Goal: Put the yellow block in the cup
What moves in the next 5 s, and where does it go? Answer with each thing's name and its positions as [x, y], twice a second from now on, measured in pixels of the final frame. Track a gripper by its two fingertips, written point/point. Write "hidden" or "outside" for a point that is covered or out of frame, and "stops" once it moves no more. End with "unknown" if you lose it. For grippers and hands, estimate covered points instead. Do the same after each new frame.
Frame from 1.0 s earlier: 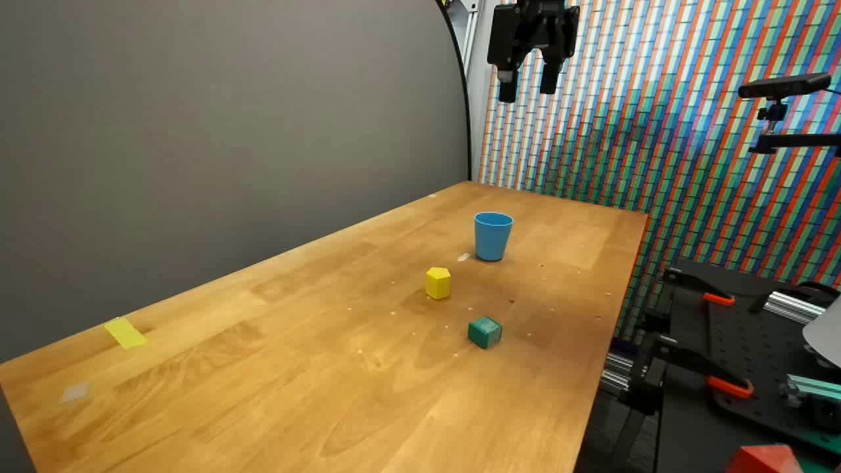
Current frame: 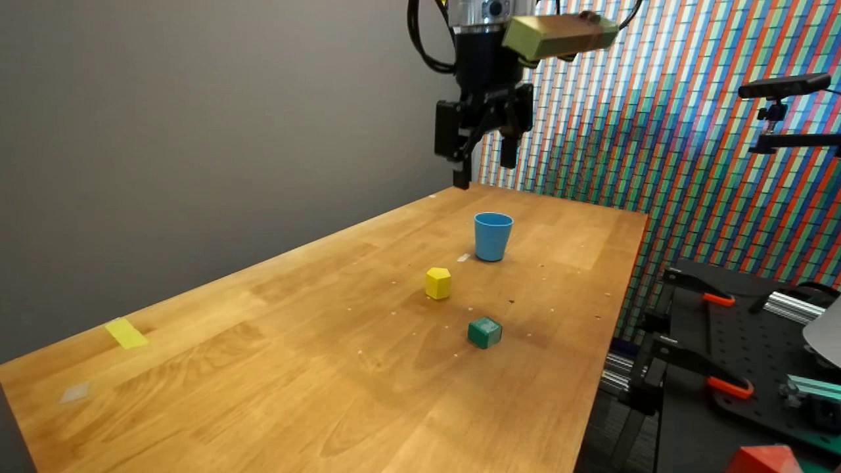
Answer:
yellow block: [438, 282] [438, 282] [438, 282] [434, 277] [430, 271] [448, 187] [490, 197] [500, 198] [495, 200] hidden hidden
gripper: [505, 167]/[462, 186] [481, 230]/[438, 253] [469, 261]/[428, 282] [456, 280]/[427, 296] [442, 274]/[423, 283] [461, 187]/[441, 195] [505, 200]/[484, 209] [517, 204]/[498, 212] [509, 204]/[490, 211] [505, 198]/[467, 212] [461, 148]/[413, 161]

